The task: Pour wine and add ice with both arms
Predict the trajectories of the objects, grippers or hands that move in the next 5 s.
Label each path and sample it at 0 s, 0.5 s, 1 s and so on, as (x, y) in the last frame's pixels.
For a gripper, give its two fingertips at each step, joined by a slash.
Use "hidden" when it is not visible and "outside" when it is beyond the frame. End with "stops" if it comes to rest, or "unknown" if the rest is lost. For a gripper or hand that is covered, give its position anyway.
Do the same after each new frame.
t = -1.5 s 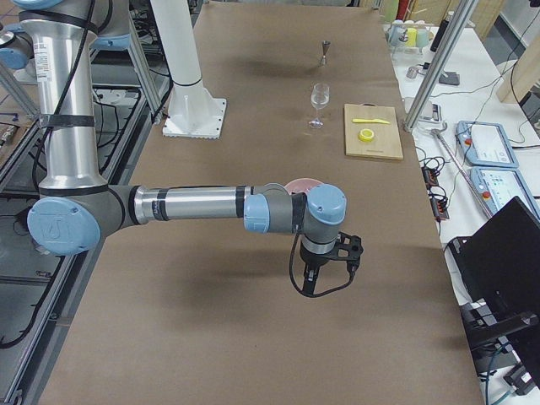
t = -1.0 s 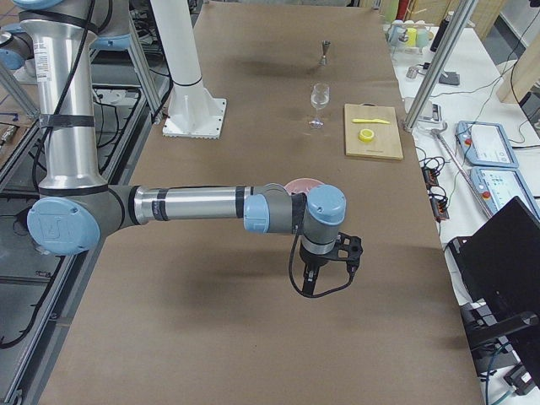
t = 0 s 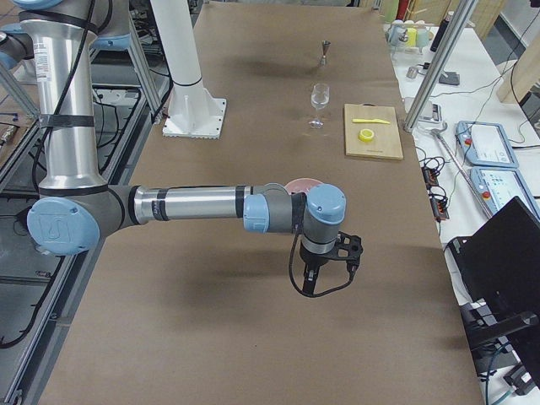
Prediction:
robot's left gripper: outside outside outside outside outside outside outside outside outside outside (306, 2)/(313, 9)

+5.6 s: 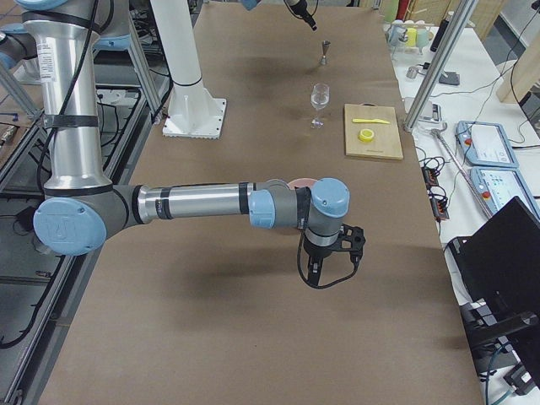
robot's left gripper: (304, 22)/(312, 30) (308, 33)/(316, 42) (311, 39)/(319, 48) (314, 45)/(323, 52) (315, 47)/(324, 55) (316, 49)/(325, 57) (317, 49)/(326, 57) (318, 47)/(327, 55) (318, 49)/(327, 57) (319, 50)/(328, 58) (322, 50)/(328, 55)

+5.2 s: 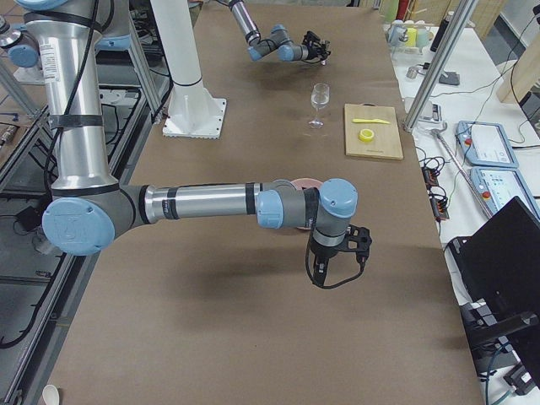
steel jigger: (325, 52) (325, 47) (325, 42) (326, 38) (328, 40) (327, 45) (320, 56) (314, 62) stops
robot's left gripper: (323, 50)/(328, 54) (324, 47)/(327, 49) (324, 38)/(327, 40) (328, 41)/(331, 43) (332, 44)/(333, 47) (332, 50)/(333, 53) (324, 67)/(323, 69) (317, 72)/(315, 74) (313, 71)/(310, 73) (313, 73)/(311, 76) (314, 75)/(312, 78)
robot's right gripper: (320, 253)/(317, 282) (320, 253)/(317, 282) (320, 254)/(316, 282) (319, 255)/(316, 283) (322, 253)/(318, 281) (323, 252)/(320, 280) (325, 251)/(321, 278) (324, 251)/(321, 279) (326, 249)/(323, 277) (329, 247)/(326, 274) (329, 245)/(326, 273)

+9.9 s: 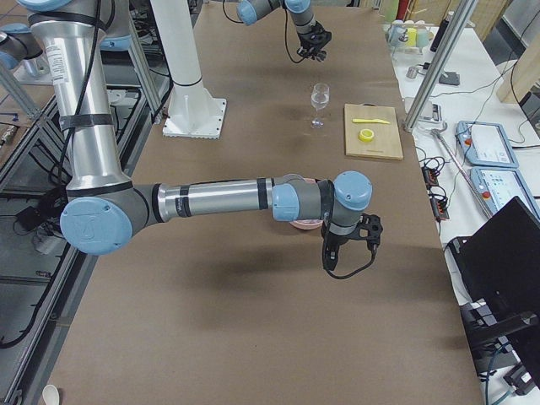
steel jigger: (313, 54) (327, 46) (340, 39) (340, 38) (340, 38) (339, 38) (339, 37) (331, 41) (321, 47) (318, 49) (316, 51)
robot's left gripper: (316, 55)/(312, 59) (327, 51)/(324, 55) (340, 46)/(338, 50) (343, 40)/(342, 44) (341, 42)/(341, 46) (340, 48)/(340, 51) (342, 43)/(342, 45) (332, 48)/(332, 50) (322, 51)/(323, 53) (318, 54)/(319, 56) (318, 55)/(318, 57)
robot's right gripper: (330, 237)/(328, 265) (331, 234)/(329, 261) (331, 229)/(330, 256) (331, 226)/(330, 253) (330, 221)/(330, 248) (328, 209)/(330, 235) (327, 202)/(330, 228) stops

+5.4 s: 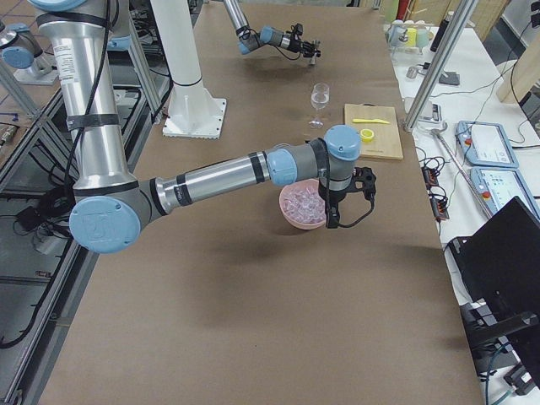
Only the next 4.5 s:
robot's left gripper: (318, 55)/(318, 57) (318, 55)/(318, 57) (318, 54)/(318, 57) (318, 54)/(318, 58) (317, 53)/(317, 59) (316, 50)/(316, 59) (313, 44)/(313, 54) (311, 45)/(311, 55) (307, 43)/(306, 51) (302, 36)/(301, 44)

